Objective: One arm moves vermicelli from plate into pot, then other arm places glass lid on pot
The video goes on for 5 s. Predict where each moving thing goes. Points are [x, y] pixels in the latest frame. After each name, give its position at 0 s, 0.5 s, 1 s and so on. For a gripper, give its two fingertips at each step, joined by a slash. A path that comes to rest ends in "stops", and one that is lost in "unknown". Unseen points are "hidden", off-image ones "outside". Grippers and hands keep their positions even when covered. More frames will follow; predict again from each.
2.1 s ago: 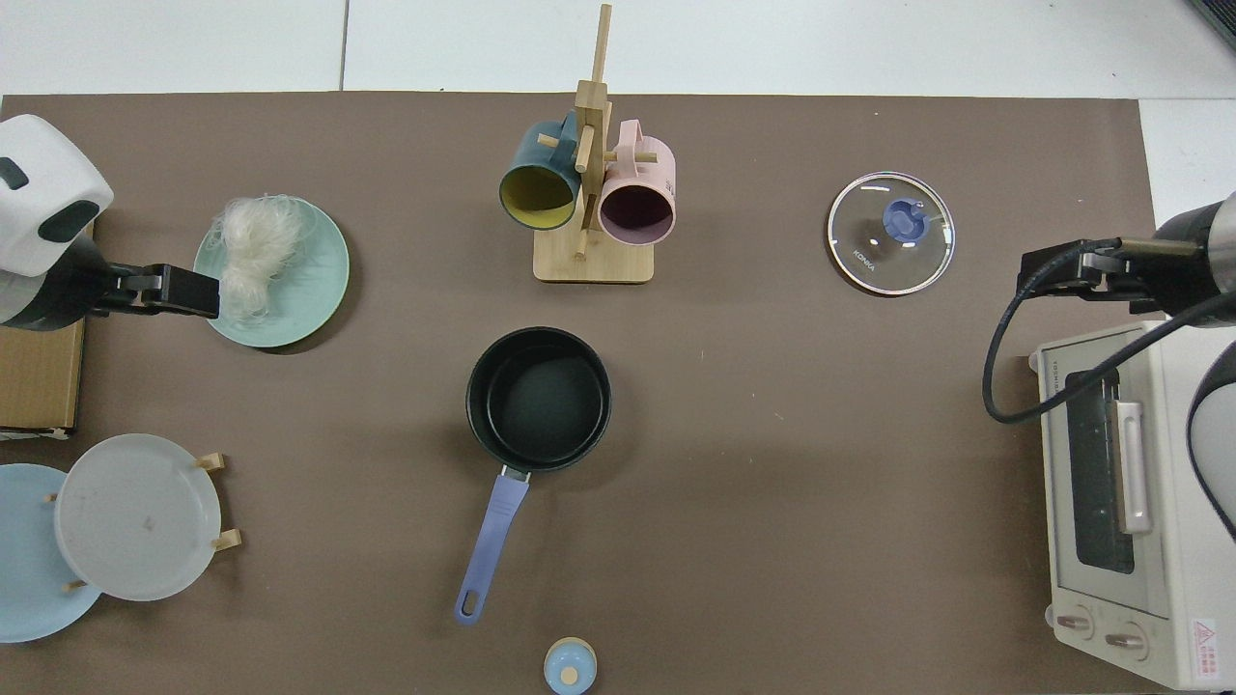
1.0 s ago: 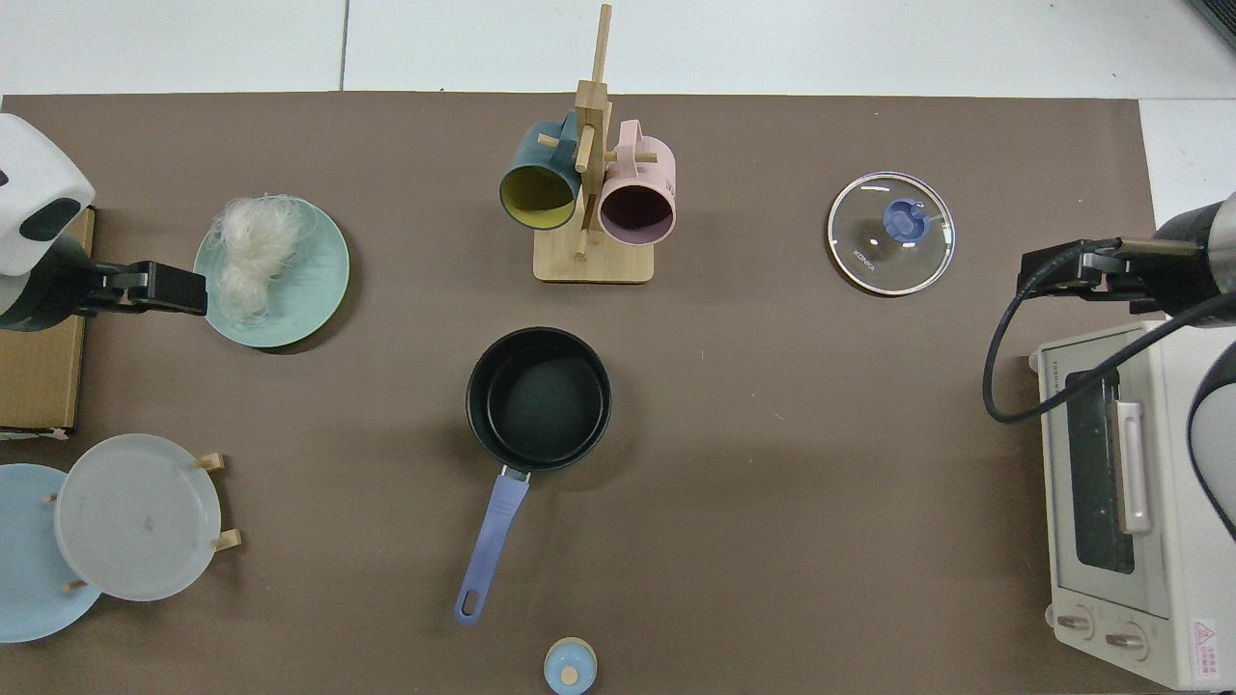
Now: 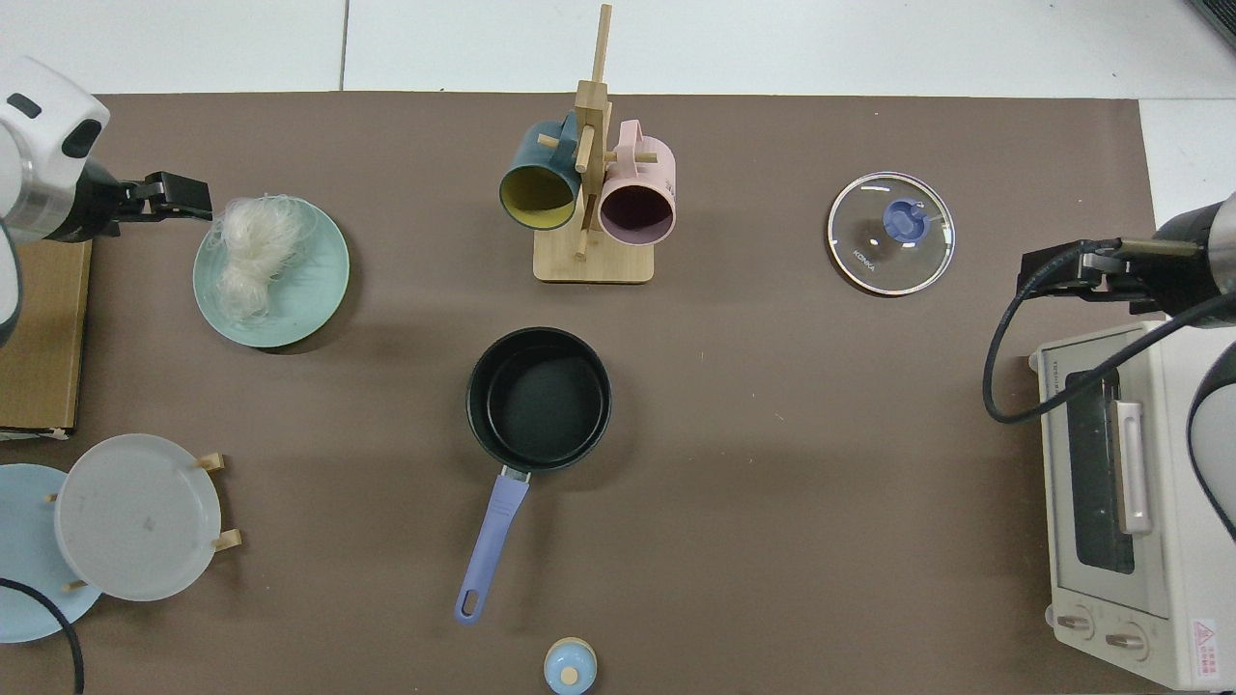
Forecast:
white vermicelli bundle: [255, 255] [255, 255] [255, 255] [255, 255] [255, 255] [255, 257] [246, 251] [220, 249] [285, 281] [392, 323] [487, 380]
robot's left gripper: [214, 206]/[129, 220] [262, 221]/[188, 233] [293, 253]/[225, 264] [294, 254]/[225, 262] [296, 249]/[228, 258] [288, 251]/[248, 256] [277, 252]/[253, 255] [242, 243]/[216, 246] [314, 277]/[285, 283] [446, 329]/[419, 338] [533, 377]/[506, 383]

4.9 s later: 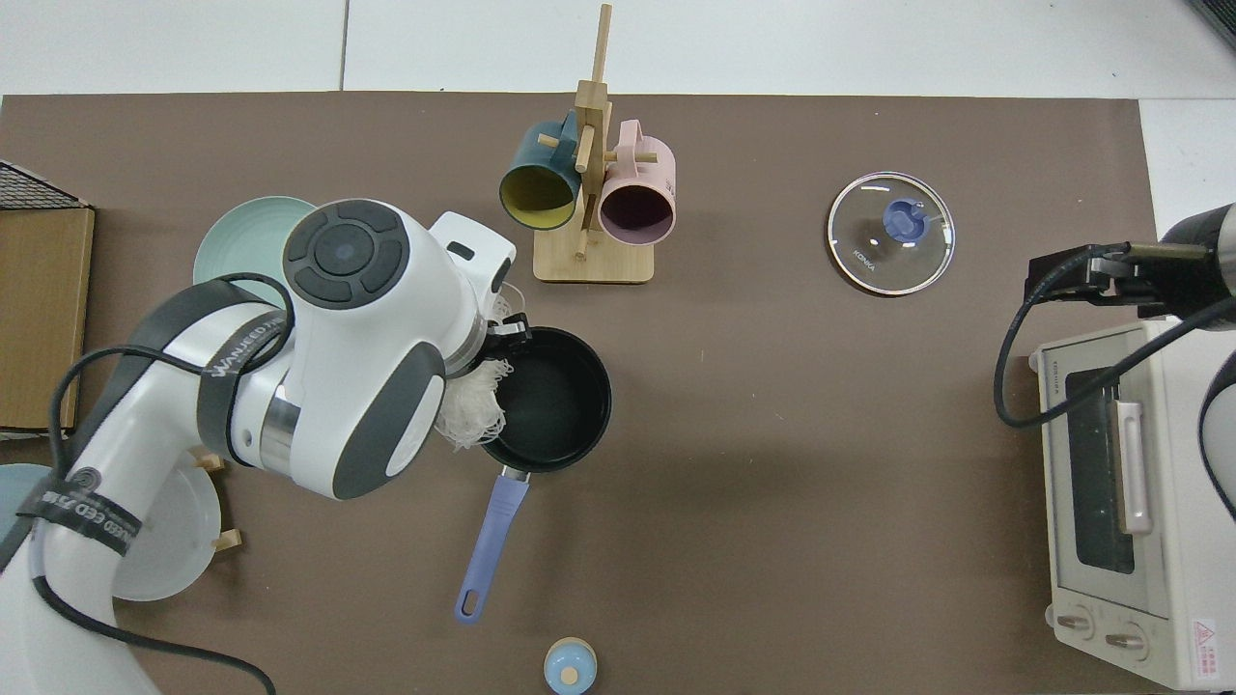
white vermicelli bundle: [481, 376] [523, 402] [540, 408] stops
robot's left gripper: [524, 371]/[497, 378] [558, 402]/[533, 407] [560, 402]/[535, 405] [568, 382]/[497, 391] [480, 334]/[403, 336] [355, 300]/[275, 292] [307, 296]/[223, 293] [277, 283]/[187, 282] [218, 266]/[115, 267] [223, 266]/[122, 271] [249, 267]/[148, 270]
robot's right gripper: [1145, 306]/[1038, 293] [1145, 306]/[1038, 293] [1146, 306]/[1038, 293] [1145, 295]/[1038, 283] [1094, 223]/[994, 214] [1031, 181]/[944, 177] [975, 181]/[899, 180] [947, 213]/[878, 213] [949, 219]/[881, 220] [948, 224]/[885, 226] [936, 225]/[889, 226]

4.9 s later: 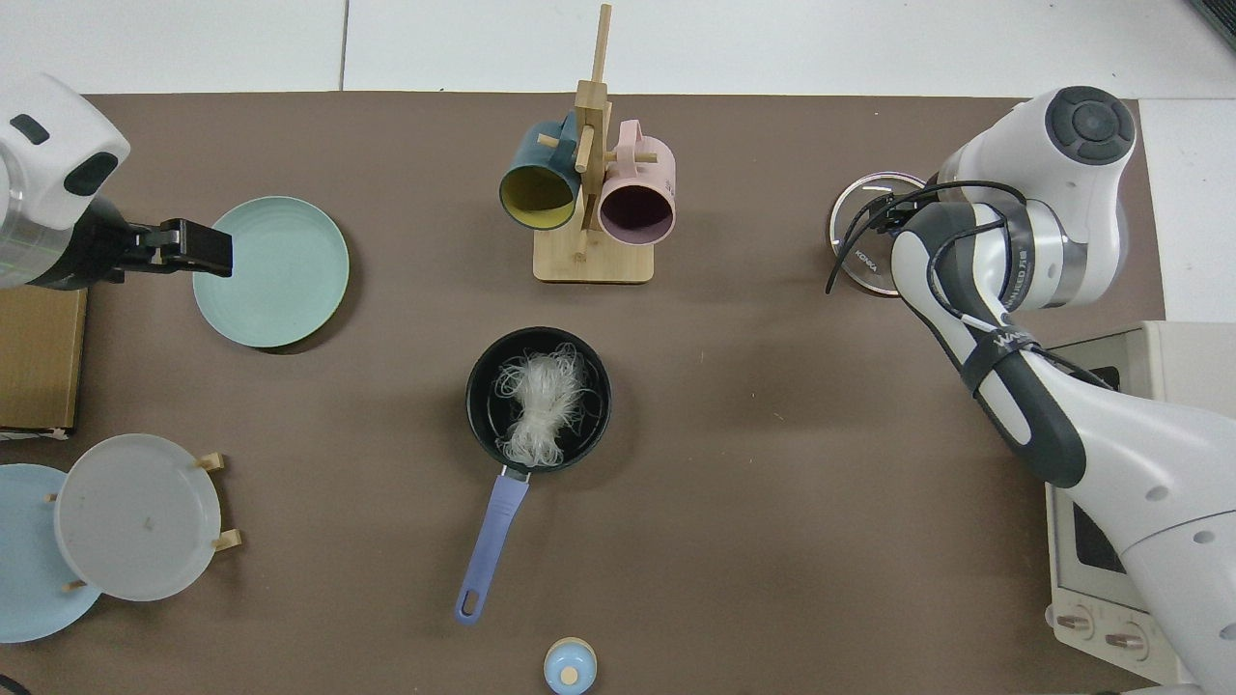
glass lid with blue knob: [890, 234] [892, 234] [913, 216] [918, 235] [865, 272] [739, 332] [665, 376] [591, 387] [543, 396] stops
robot's left gripper: [233, 266]/[131, 271] [262, 279]/[162, 281] [268, 283]/[168, 285] [265, 276]/[165, 278] stops
robot's right gripper: [940, 224]/[887, 226] [935, 224]/[888, 226] [960, 208]/[908, 210] [984, 230]/[922, 232] [916, 264]/[854, 261] [764, 348]/[700, 339] [642, 397]/[583, 389] [568, 401]/[513, 394] stops

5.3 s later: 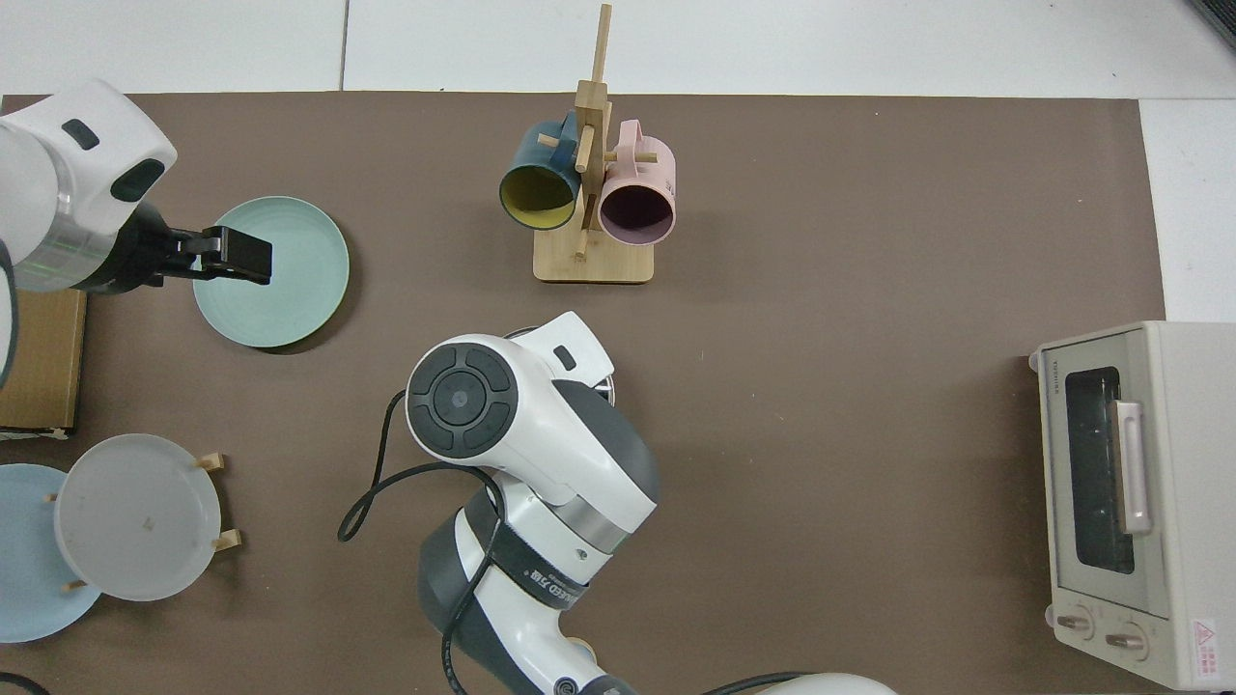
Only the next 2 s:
robot's right gripper: [576, 405]/[510, 394] [631, 362]/[549, 340] [884, 278]/[788, 257] [1072, 256]/[970, 239] [1083, 328]/[979, 315]

